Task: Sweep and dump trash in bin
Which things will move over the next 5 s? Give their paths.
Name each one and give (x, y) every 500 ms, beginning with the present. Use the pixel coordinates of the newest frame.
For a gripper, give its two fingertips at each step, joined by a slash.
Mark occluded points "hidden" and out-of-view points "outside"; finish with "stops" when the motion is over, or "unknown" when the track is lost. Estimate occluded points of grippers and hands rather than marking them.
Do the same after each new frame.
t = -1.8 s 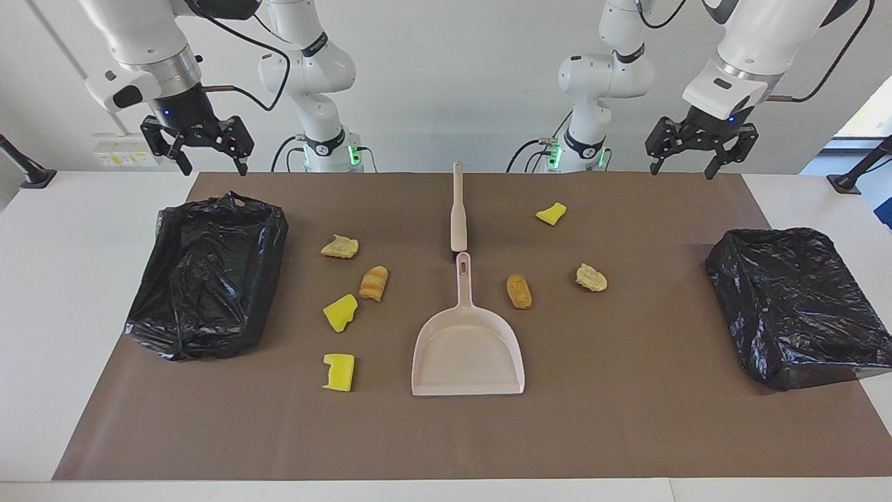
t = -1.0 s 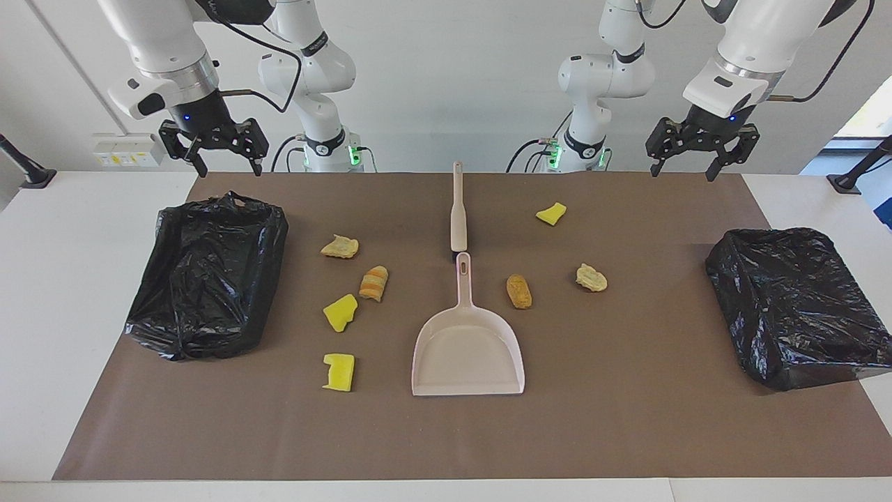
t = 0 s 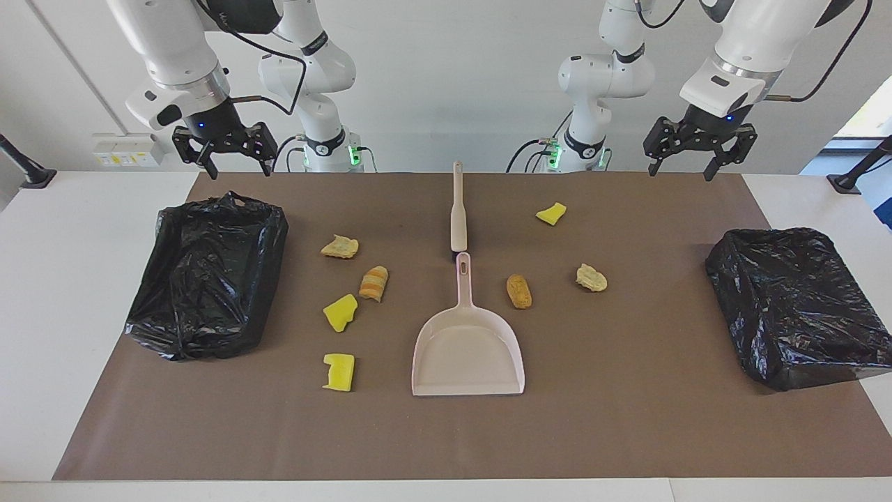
pink dustpan: (467, 339) (467, 339) (467, 339) (467, 339) (467, 339) (467, 339) (467, 339) (467, 339) (471, 344) (457, 351) (437, 357)
robot's left gripper: (654, 173)/(706, 177) (652, 172)/(704, 176) (656, 173)/(707, 176) (697, 175)/(746, 174) (695, 174)/(745, 174) (668, 168)/(720, 170) (668, 168)/(720, 170) (671, 168)/(723, 170) (670, 168)/(721, 170) (653, 166)/(705, 170) (606, 159)/(655, 166)
robot's right gripper: (218, 176)/(267, 174) (220, 178)/(268, 176) (223, 180)/(270, 178) (295, 216)/(340, 215) (379, 267)/(421, 264) (421, 273)/(461, 271) (437, 280)/(476, 277) (442, 279)/(479, 275) (450, 282)/(463, 281) (429, 297)/(441, 292) (369, 297)/(382, 289)

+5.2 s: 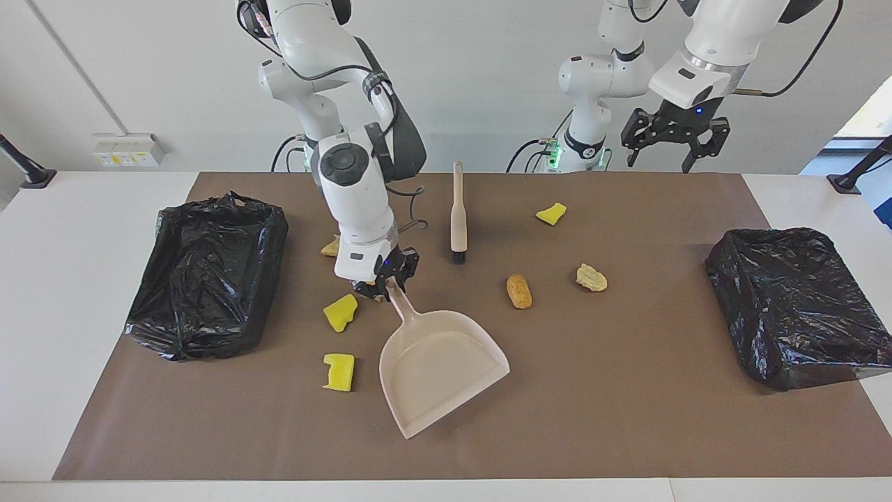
pink dustpan: (435, 357) (387, 355) (378, 350) (378, 350) (378, 350) (386, 344) (413, 320) (437, 291) (449, 285) (461, 287) (465, 289)
hand brush with black bristles: (459, 216) (459, 216) (459, 216) (459, 216) (463, 218) (500, 231) (586, 249) (639, 258) (633, 264) (598, 272) (567, 269)
torn croissant piece: (591, 278) (591, 278) (591, 278) (591, 278) (591, 278) (591, 278) (591, 278) (591, 278) (591, 278) (577, 279) (545, 276)
robot's left gripper: (585, 152)/(631, 159) (521, 167)/(561, 171) (447, 175)/(482, 180) (444, 188)/(474, 191) (455, 188)/(469, 190) (493, 193)/(503, 192) (572, 221)/(581, 216) (613, 233)/(620, 228) (604, 239)/(612, 234) (570, 239)/(578, 236) (546, 234)/(555, 232)
robot's right gripper: (358, 299)/(370, 290) (318, 308)/(329, 298) (308, 311)/(318, 300) (309, 311)/(319, 300) (309, 311)/(319, 300) (310, 311)/(319, 299) (346, 297)/(351, 285) (372, 290)/(372, 278) (384, 286)/(384, 274) (399, 283)/(400, 271) (402, 283)/(403, 271)

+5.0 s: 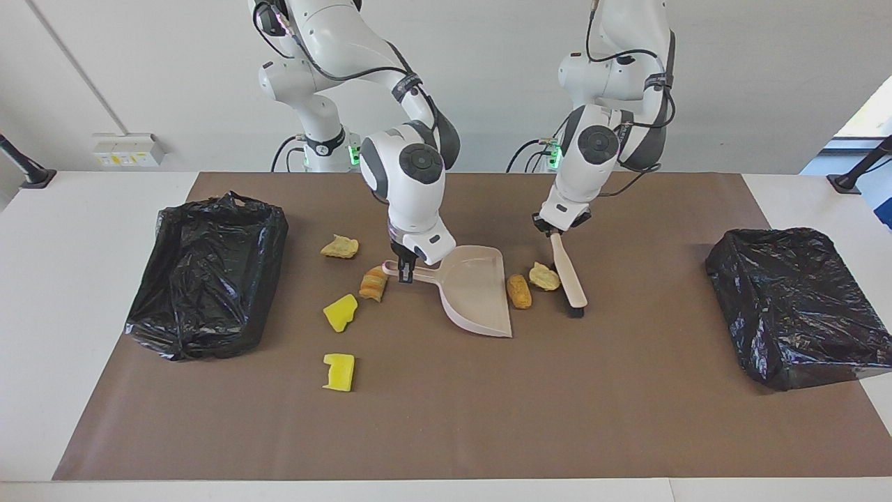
pink dustpan: (466, 289) (466, 289) (463, 294) (463, 295) (464, 294) (464, 294) (464, 294) (464, 294) (464, 294) (458, 297) (448, 303)
hand brush with black bristles: (566, 269) (505, 257) (519, 224) (554, 185) (562, 177) (547, 201) (544, 239) (514, 275) (501, 255) (506, 233) (503, 216)
brown oval bread roll: (519, 290) (481, 293) (475, 299) (475, 300) (475, 298) (475, 298) (475, 298) (474, 298) (471, 298) (466, 301) (457, 307)
torn croissant piece: (544, 276) (487, 262) (474, 272) (474, 275) (472, 273) (472, 273) (472, 273) (472, 273) (472, 274) (469, 277) (462, 282)
yellow sponge wedge: hidden (552, 213) (552, 213) (552, 213) (552, 214) (551, 222) (549, 266) (516, 316) (496, 313) (478, 318) (466, 325)
robot's left gripper: (545, 233)/(554, 232) (500, 223)/(510, 224) (504, 191)/(514, 190) (526, 154)/(534, 150) (525, 153)/(532, 147) (513, 178)/(519, 172) (511, 224)/(517, 218) (496, 241)/(505, 240) (484, 217)/(495, 218) (521, 205)/(531, 206) (516, 186)/(526, 187)
robot's right gripper: (402, 283)/(403, 271) (402, 283)/(403, 271) (400, 289)/(401, 277) (399, 291)/(401, 280) (399, 293)/(400, 282) (399, 294)/(400, 282) (399, 294)/(400, 282) (399, 294)/(400, 282) (399, 294)/(400, 282) (399, 294)/(400, 282) (388, 297)/(391, 285)

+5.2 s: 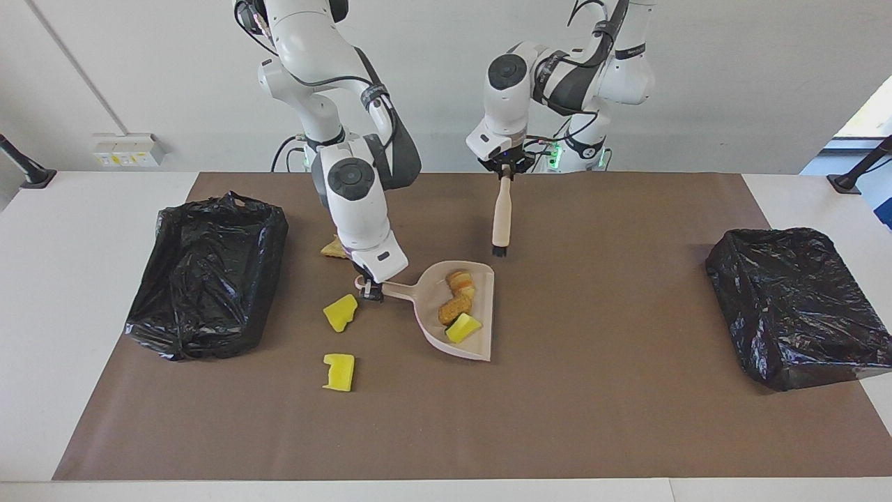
pink dustpan: (445, 305) (385, 305) (281, 294) (227, 274) (181, 255) (177, 252) (176, 251) (180, 231) (218, 225) (347, 276) (439, 322)
hand brush with black bristles: (502, 211) (477, 194) stops
brown oval bread roll: (454, 308) (391, 305) (286, 296) (232, 276) (195, 260) (213, 265) (237, 276) (231, 278) (224, 280) stops
torn croissant piece: (460, 283) (411, 279) (313, 269) (259, 251) (215, 235) (220, 237) (245, 250) (251, 249) stops
yellow sponge wedge: (463, 328) (396, 328) (286, 318) (232, 298) (196, 280) (214, 285) (234, 294) stops
robot's left gripper: (501, 178)/(511, 178) (470, 166)/(479, 165) (471, 172)/(481, 171) (462, 177)/(488, 175) (491, 193)/(528, 194) (583, 175)/(630, 180) (625, 159)/(676, 164) (660, 172)/(710, 175) (656, 159)/(707, 162) stops
robot's right gripper: (378, 298)/(382, 286) (314, 284)/(321, 271) (212, 270)/(220, 257) (126, 247)/(134, 234) (85, 230)/(93, 218) (90, 237)/(95, 224) (88, 230)/(94, 216) (79, 212)/(86, 198) (132, 167)/(144, 156) (299, 199)/(315, 193) (427, 252)/(442, 251)

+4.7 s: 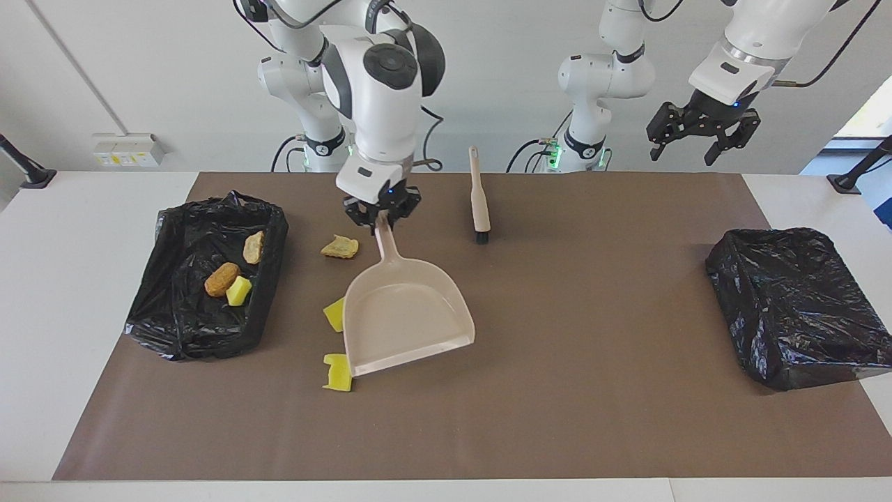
pink dustpan: (403, 305) (469, 336) (500, 329) stops
robot's left gripper: (656, 158)/(707, 161) (657, 157)/(707, 161) (657, 157)/(708, 161) (657, 157)/(708, 161) (657, 157)/(708, 160) (656, 154)/(706, 157) (619, 183)/(671, 190) (508, 243)/(552, 250) (471, 270)/(508, 274) (476, 277)/(504, 280) (489, 283)/(502, 284)
robot's right gripper: (363, 229)/(378, 226) (451, 263)/(466, 262) (484, 263)/(498, 262) (481, 268)/(494, 268) (480, 268)/(497, 268) (460, 236)/(500, 237) (471, 178)/(508, 176) (466, 168)/(499, 167) (457, 161)/(489, 161) (459, 168)/(490, 166) (473, 175)/(482, 174)

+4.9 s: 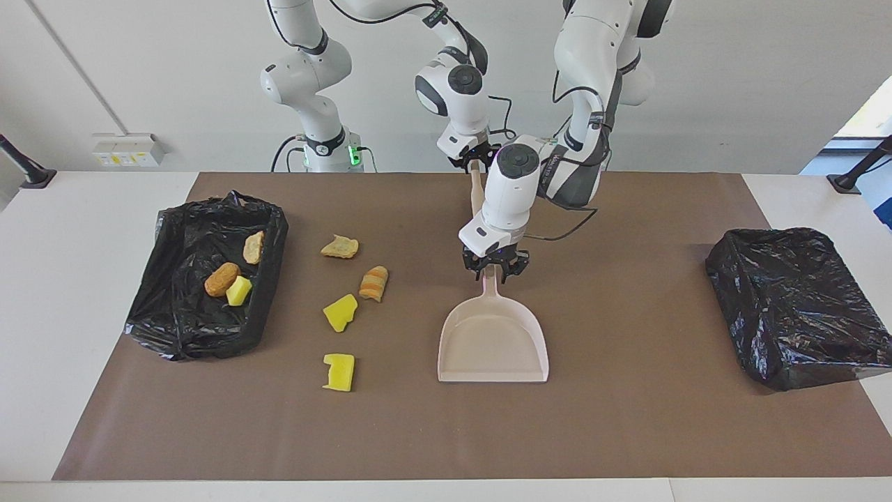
pink dustpan: (492, 329) (510, 325) (528, 321) (513, 307) (490, 292) (477, 281) stops
hand brush with black bristles: (479, 199) (440, 206) (400, 212) (355, 212) (332, 214) (331, 223) (353, 236) (388, 240) (395, 240) (356, 250) (312, 282)
pale torn bread piece: (340, 247) (340, 247) (340, 247) (340, 247) (340, 247) (347, 251) (367, 261) (407, 269) (437, 271) (446, 271) (446, 271)
striped croissant piece: (374, 283) (374, 283) (374, 283) (374, 283) (374, 283) (374, 283) (377, 287) (386, 296) stops
robot's left gripper: (487, 282)/(501, 284) (516, 284)/(529, 287) (565, 274)/(576, 283) (565, 273)/(572, 284) (536, 268)/(541, 279) (521, 257)/(524, 267) stops
robot's right gripper: (472, 174)/(483, 173) (463, 184)/(472, 185) (405, 174)/(414, 176) (348, 162)/(357, 165) (325, 163)/(334, 166) (331, 188)/(340, 189) (368, 207)/(377, 207) (401, 209)/(410, 208) (424, 202)/(433, 200) (352, 210)/(362, 209) (282, 243)/(293, 242)

